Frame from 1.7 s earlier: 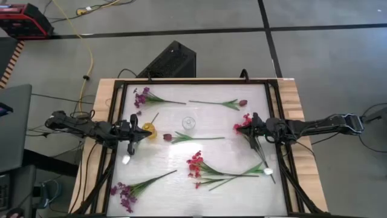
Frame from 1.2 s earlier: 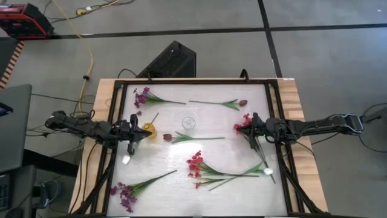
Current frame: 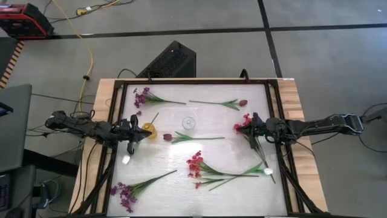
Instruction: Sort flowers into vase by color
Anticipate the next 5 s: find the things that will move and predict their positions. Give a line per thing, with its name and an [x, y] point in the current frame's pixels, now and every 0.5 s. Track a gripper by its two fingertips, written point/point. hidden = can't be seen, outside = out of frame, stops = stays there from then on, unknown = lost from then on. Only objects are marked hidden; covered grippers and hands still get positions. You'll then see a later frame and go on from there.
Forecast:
red flower bunch: [253, 139] [253, 139] [253, 139] [253, 139] [253, 139] [253, 139] [253, 139] [253, 139] [246, 134] [225, 115] [207, 98]
robot's left gripper: [152, 134]/[152, 134] [151, 139]/[151, 139] [151, 140]/[151, 140] [149, 133]/[149, 133] [150, 135]/[150, 135] [154, 136]/[153, 139] [158, 139]/[157, 147] [158, 139]/[157, 147] [159, 139]/[157, 148] [159, 139]/[157, 147] [152, 128]/[151, 136]
robot's right gripper: [237, 130]/[237, 129] [237, 129]/[237, 128] [235, 122]/[235, 121] [227, 121]/[227, 120] [234, 127]/[236, 122] [255, 143]/[259, 139] [261, 151]/[268, 145] [260, 155]/[267, 150] [257, 152]/[258, 151] [236, 127]/[236, 127] [206, 110]/[206, 109]

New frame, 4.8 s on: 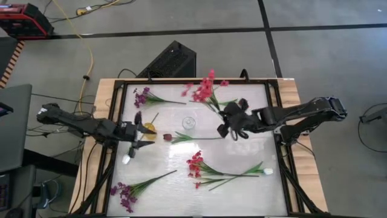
red flower bunch: [210, 101] [202, 95] [198, 95] [194, 99] [195, 103] [198, 105] [201, 107] stops
red flower bunch: [212, 171] [212, 171] [212, 171] [212, 171] [212, 171] [212, 171] [212, 171] [212, 171] [212, 171] [206, 169] [196, 166]
robot's left gripper: [156, 134]/[154, 142] [152, 127]/[152, 135] stops
robot's right gripper: [219, 112]/[220, 112] [197, 106]/[197, 106] [193, 105]/[193, 105] [192, 108]/[192, 108] [191, 112]/[192, 109] [202, 119]/[205, 112] [222, 141]/[224, 133] [234, 171]/[234, 163] [236, 180]/[237, 172] [235, 179]/[236, 173] [230, 174]/[230, 173]

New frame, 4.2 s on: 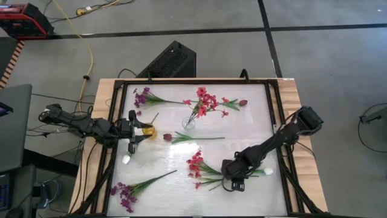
red flower bunch: [212, 171] [202, 168] [192, 164] [185, 154] [184, 121] [182, 117] [185, 107] [187, 108] [199, 111] [205, 111] [205, 109]
robot's right gripper: [235, 180]/[236, 172] [234, 177]/[234, 174] [220, 172]/[220, 172] [187, 150]/[187, 150] [181, 125]/[181, 125] [182, 120]/[182, 120] [183, 118]/[184, 117] [184, 119]/[185, 118] [191, 120]/[192, 119] [192, 123]/[197, 116] [197, 125]/[201, 118]

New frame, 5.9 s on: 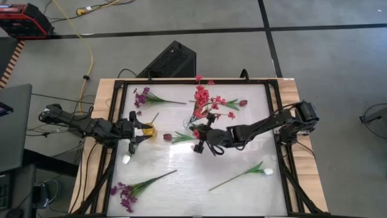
red flower bunch: [204, 109] [201, 104] stops
white tulip: [138, 143] [138, 143] [138, 143] [138, 143] [138, 143] [138, 143] [138, 143] [138, 143] [138, 143] [137, 138] [137, 133]
robot's left gripper: [153, 128]/[153, 136] [153, 128]/[153, 135] [153, 128]/[153, 136] [153, 128]/[153, 136] [155, 135]/[155, 142] [147, 142]/[149, 147] [143, 151]/[146, 156] [136, 142]/[140, 146] [136, 142]/[140, 146] [136, 143]/[136, 143] [136, 128]/[137, 128]
robot's right gripper: [191, 127]/[191, 127] [186, 113]/[186, 113] [190, 130]/[190, 130] [209, 144]/[209, 144] [213, 156]/[213, 156] stops

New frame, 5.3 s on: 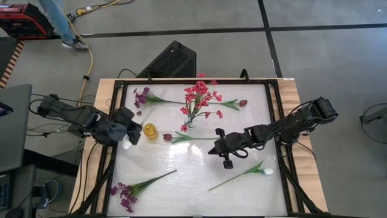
white tulip: [137, 130] [146, 147] [156, 164] [162, 171] [166, 172] [169, 173] [169, 170] [168, 169] [163, 171] [155, 177] [152, 155]
robot's left gripper: [142, 127]/[142, 127] [151, 156]/[151, 156] [151, 168]/[151, 168] [163, 173]/[163, 174] [168, 175]/[168, 175] [167, 173]/[167, 173] [167, 170]/[167, 171] [167, 167]/[167, 168] [162, 156]/[161, 163] [163, 146]/[162, 153] [165, 144]/[163, 153]
robot's right gripper: [209, 154]/[209, 154] [206, 162]/[206, 162] [204, 164]/[203, 163] [207, 174]/[206, 173] [200, 173]/[199, 170] [197, 173]/[196, 164] [200, 171]/[199, 163] [201, 166]/[201, 165] [203, 168]/[203, 168] [188, 172]/[188, 171] [179, 153]/[179, 153]

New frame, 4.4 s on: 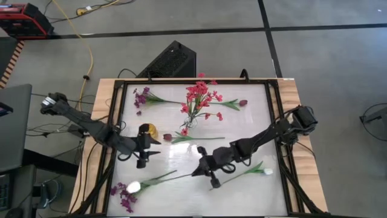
white tulip: [156, 182] [153, 159] [150, 137] [149, 132] [149, 127] [148, 122] [164, 110] [171, 105] [175, 105] [180, 107] [181, 110]
robot's left gripper: [161, 144]/[161, 152] [164, 145]/[163, 153] [164, 139]/[164, 148] [164, 139]/[164, 147] [164, 139]/[164, 140] [161, 122]/[161, 122] [172, 109]/[172, 109] [177, 106]/[177, 106] [182, 108]/[182, 108] [186, 111]/[186, 111] [187, 111]/[188, 113]
robot's right gripper: [192, 174]/[192, 174] [179, 155]/[179, 155] [179, 150]/[179, 150] [179, 149]/[179, 148] [179, 150]/[179, 147] [193, 153]/[193, 143] [203, 149]/[204, 138] [206, 147]/[207, 138] stops

